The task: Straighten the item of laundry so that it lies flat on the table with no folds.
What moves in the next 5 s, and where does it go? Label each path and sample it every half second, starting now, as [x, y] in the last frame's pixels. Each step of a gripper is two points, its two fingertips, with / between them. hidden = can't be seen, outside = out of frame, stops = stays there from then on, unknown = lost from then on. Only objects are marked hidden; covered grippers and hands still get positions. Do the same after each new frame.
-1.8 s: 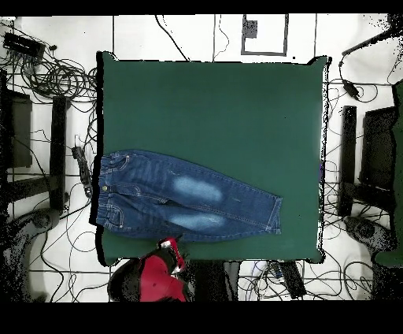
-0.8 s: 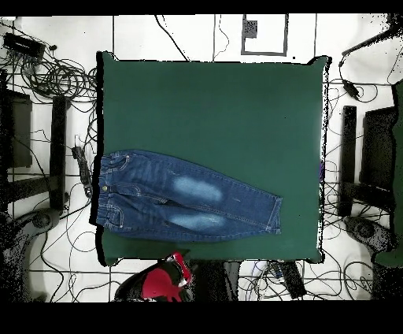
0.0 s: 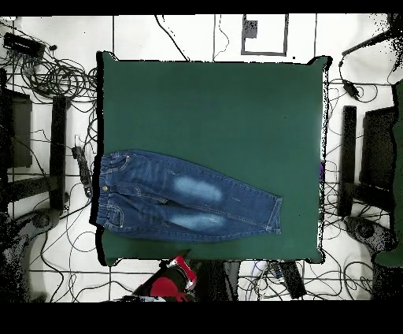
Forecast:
gripper: [191, 252]/[198, 262] [191, 252]/[199, 261] [191, 253]/[198, 261] [191, 253]/[197, 263] [190, 258]/[196, 268] [185, 260]/[191, 271] [189, 260]/[195, 271] [201, 249]/[207, 260] [209, 243]/[216, 253] [211, 243]/[219, 252] [213, 243]/[221, 252]

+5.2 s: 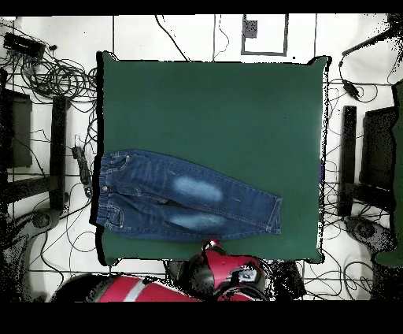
gripper: [219, 244]/[226, 253] [226, 240]/[233, 251] [227, 232]/[234, 243] [226, 216]/[234, 226] [229, 205]/[236, 215] [234, 197]/[241, 206] [236, 197]/[244, 205] [236, 196]/[245, 204] [237, 196]/[247, 202] stops

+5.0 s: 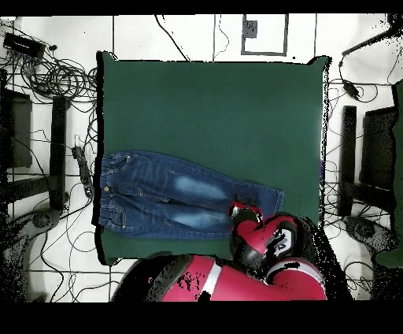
gripper: [238, 197]/[249, 201] [239, 197]/[249, 200] [239, 197]/[249, 200] [239, 197]/[250, 200] [240, 196]/[251, 199] [243, 191]/[253, 197] [244, 191]/[254, 196] [247, 189]/[257, 194] [265, 184]/[277, 188] [286, 172]/[299, 175] [292, 180]/[305, 184]

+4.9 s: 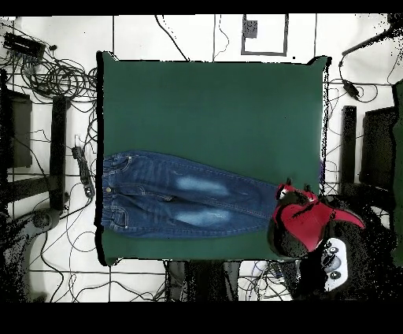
gripper: [292, 180]/[305, 184] [276, 190]/[287, 195] [254, 197]/[265, 201] [247, 203]/[258, 207] [248, 202]/[259, 206] [249, 202]/[259, 206] [249, 202]/[260, 206] [249, 202]/[261, 205] [255, 199]/[266, 202] [256, 197]/[268, 199] [258, 194]/[270, 196]

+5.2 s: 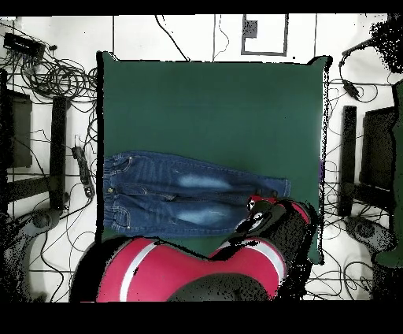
gripper: [260, 190]/[272, 192] [268, 179]/[280, 180] [272, 174]/[285, 175] [273, 182]/[285, 185] [264, 190]/[275, 195] [262, 190]/[273, 195] [263, 190]/[263, 190] [263, 190]/[263, 190] [264, 190]/[264, 190] [269, 187]/[269, 187] [275, 182]/[275, 182]

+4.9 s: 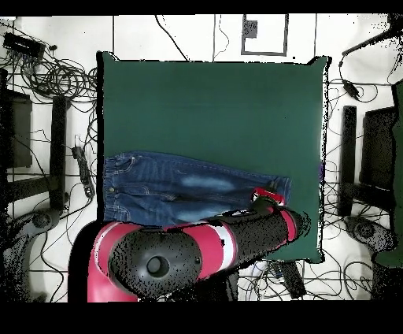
blue jeans: [188, 195] [194, 193] [199, 192] [201, 190] [201, 187] [201, 186] [200, 185] [198, 185] [198, 184] [200, 186] [204, 189]
gripper: [274, 183]/[274, 183] [282, 180]/[282, 180] [290, 178]/[290, 178] [293, 170]/[293, 170] [285, 153]/[285, 153] [283, 150]/[283, 150] [285, 148]/[285, 148] [278, 145]/[278, 145] [280, 146]/[280, 146] [288, 162]/[288, 162] [299, 182]/[299, 182]

